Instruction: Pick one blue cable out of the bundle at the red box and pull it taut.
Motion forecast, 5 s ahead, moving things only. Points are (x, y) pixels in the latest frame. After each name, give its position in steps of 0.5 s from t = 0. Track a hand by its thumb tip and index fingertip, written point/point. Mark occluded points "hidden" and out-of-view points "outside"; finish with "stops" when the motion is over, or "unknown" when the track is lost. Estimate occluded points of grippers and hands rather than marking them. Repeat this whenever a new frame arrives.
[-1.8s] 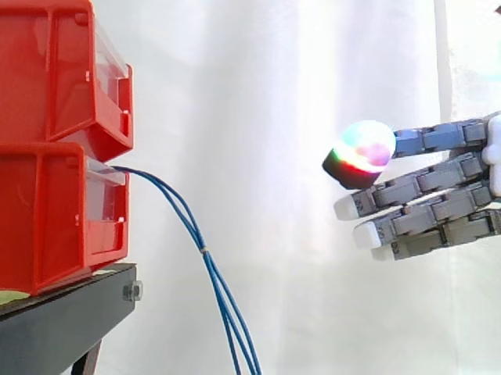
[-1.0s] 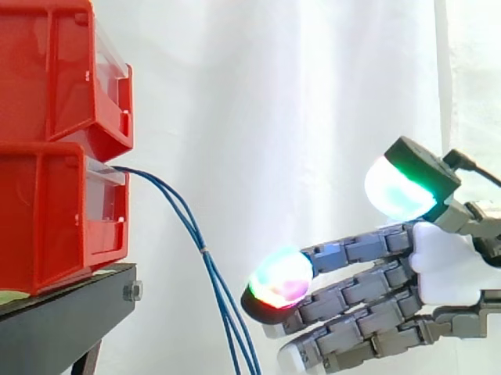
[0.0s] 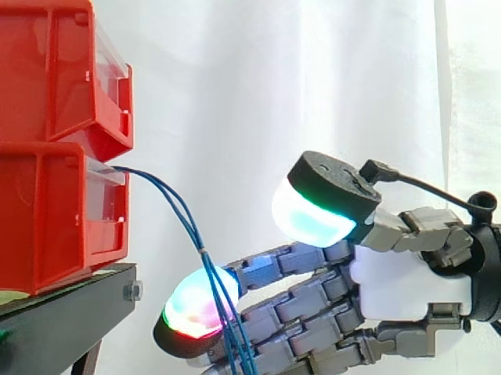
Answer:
blue cable: (204, 246) (218, 240) (235, 234) (240, 231) (266, 222) (285, 214) (285, 216) (282, 216) (276, 219) (271, 222) (263, 226)
blue cable: (201, 248) (215, 242) (231, 236) (236, 233) (260, 223) (277, 215) (279, 215) (277, 215) (269, 216) (264, 219) (257, 221)
blue cable: (198, 246) (213, 241) (228, 235) (233, 230) (257, 221) (274, 214) (271, 211) (268, 210) (265, 213) (259, 215) (251, 216)
five-fingered robot hand: (304, 219)/(200, 302) (277, 214)/(199, 277) (258, 213)/(198, 245) (260, 213)/(199, 233) (268, 193)/(217, 221) (262, 166)/(231, 213) (252, 162)/(233, 213) (258, 145)/(233, 214) (258, 167)/(234, 220) (261, 189)/(232, 225) (267, 203)/(224, 227)

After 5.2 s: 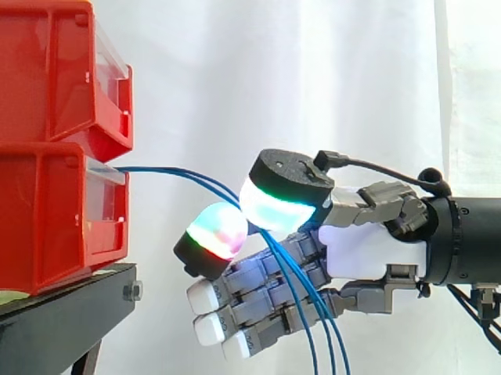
blue cable: (260, 227) (266, 221) (269, 217) (282, 214) (284, 212) (280, 215) (282, 213) (285, 209) (288, 206) stops
blue cable: (254, 222) (262, 217) (255, 213) (271, 208) (272, 206) (272, 212) (274, 209) (276, 203) (276, 202) (279, 198) (278, 198)
blue cable: (247, 216) (255, 213) (254, 213) (268, 208) (270, 205) (269, 211) (271, 207) (273, 201) (275, 202) (196, 240) (213, 248)
five-fingered robot hand: (269, 209)/(221, 228) (258, 184)/(225, 222) (268, 200)/(223, 213) (282, 162)/(233, 210) (273, 173)/(238, 209) (287, 197)/(240, 214) (282, 188)/(243, 212) (270, 170)/(247, 208) (282, 178)/(248, 205) (297, 179)/(248, 205) (271, 166)/(249, 205)

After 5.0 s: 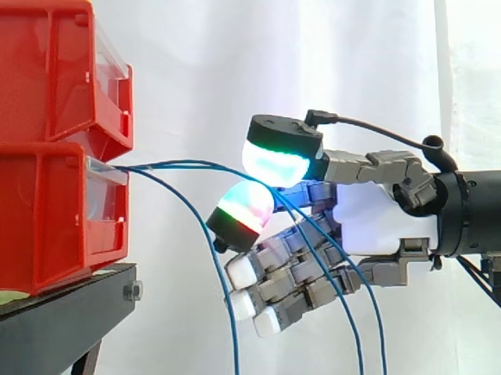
blue cable: (278, 198) (274, 199) (272, 201) (269, 204) (269, 201) (257, 216) (243, 228) stops
five-fingered robot hand: (271, 166)/(249, 205) (276, 173)/(248, 205) (286, 182)/(247, 205) (295, 182)/(243, 209) (279, 162)/(246, 207) (295, 191)/(245, 207) (274, 146)/(245, 206) (274, 166)/(246, 207) (272, 163)/(247, 207) (273, 158)/(249, 204) (276, 160)/(254, 201)

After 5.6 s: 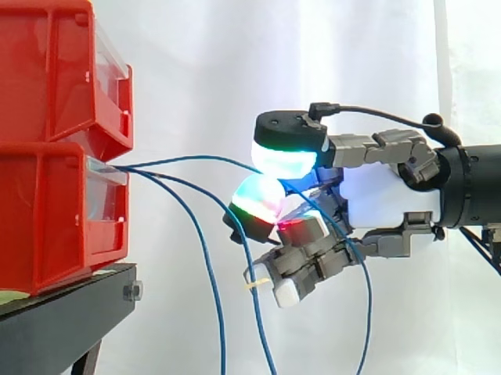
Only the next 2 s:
blue cable: (301, 195) (292, 208) (282, 220) stops
five-fingered robot hand: (280, 162)/(260, 197) (287, 185)/(267, 218) (297, 208)/(275, 241) (298, 202)/(273, 233) (300, 207)/(275, 238)

